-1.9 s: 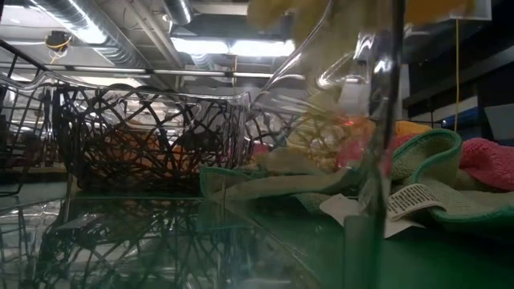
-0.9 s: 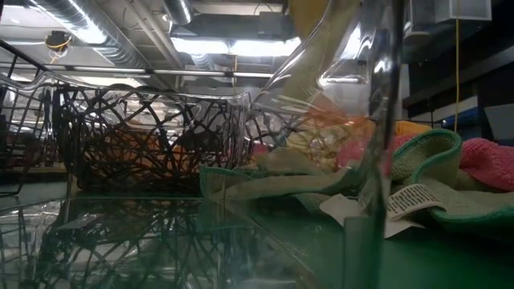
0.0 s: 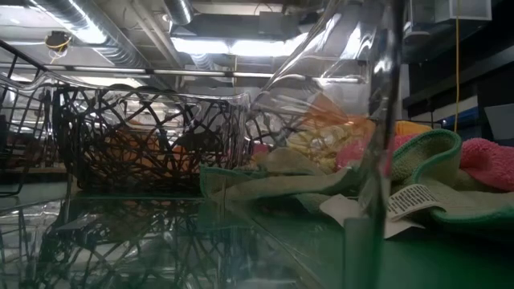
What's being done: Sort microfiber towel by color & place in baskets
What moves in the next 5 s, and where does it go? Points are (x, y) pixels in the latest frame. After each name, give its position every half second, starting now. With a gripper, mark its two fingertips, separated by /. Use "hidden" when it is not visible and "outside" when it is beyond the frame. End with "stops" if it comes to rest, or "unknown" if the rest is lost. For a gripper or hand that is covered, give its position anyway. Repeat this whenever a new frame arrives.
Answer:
black robot gripper: outside outside outside outside outside outside outside outside (390, 139)/(490, 151) (403, 169)/(464, 173) (404, 172)/(429, 175)

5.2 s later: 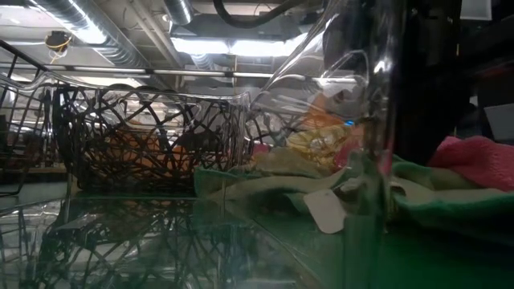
green microfiber towel: (377, 193) (377, 161) (341, 44) hidden (165, 36) (131, 80) (157, 115) (159, 126) (150, 131) (128, 144) (128, 144)
black robot gripper: (406, 173)/(419, 174) (385, 84)/(399, 86) outside outside outside outside (207, 13)/(227, 13) (215, 18)/(236, 18) outside outside outside

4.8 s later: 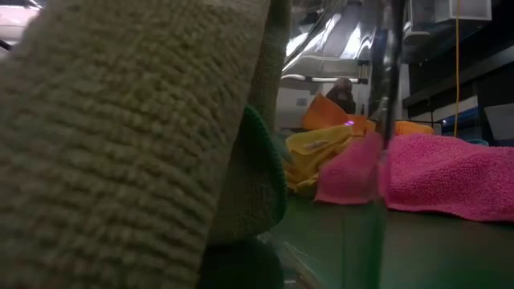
orange microfiber towel: (333, 124) (333, 124) (333, 124) (333, 124) (333, 112) (333, 100) (326, 77) (317, 49) (315, 34) (313, 27) (312, 18)
black robot gripper: outside outside outside (358, 128)/(385, 128) (348, 101)/(369, 101) (338, 74)/(352, 74) outside outside outside outside outside

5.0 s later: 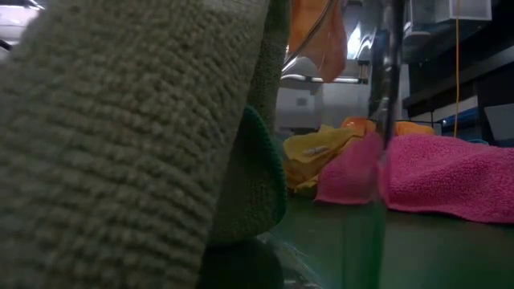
orange microfiber towel: (312, 18) (312, 13) (301, 10) (257, 12) hidden hidden hidden hidden hidden hidden hidden

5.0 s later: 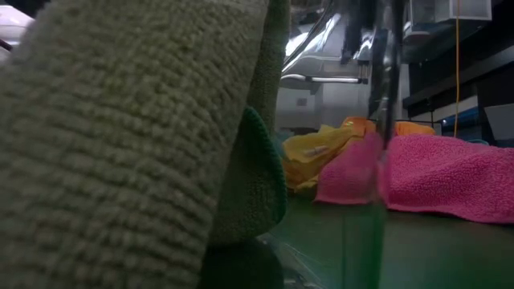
orange microfiber towel: (387, 135) (387, 135) (390, 140) (389, 139) (339, 124) (311, 93) (289, 69) (280, 51) (275, 45) (271, 42) (267, 40)
black robot gripper: (344, 64)/(379, 52) (357, 112)/(394, 104) (369, 138)/(403, 138) (379, 138)/(392, 138) (333, 104)/(345, 103) (317, 43)/(328, 43) outside outside outside outside outside

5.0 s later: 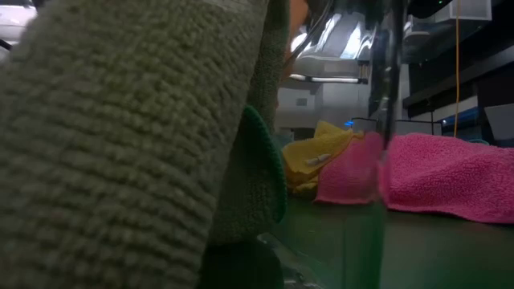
orange microfiber towel: (267, 40) (281, 60) (286, 60) (281, 52) hidden hidden hidden hidden hidden hidden hidden

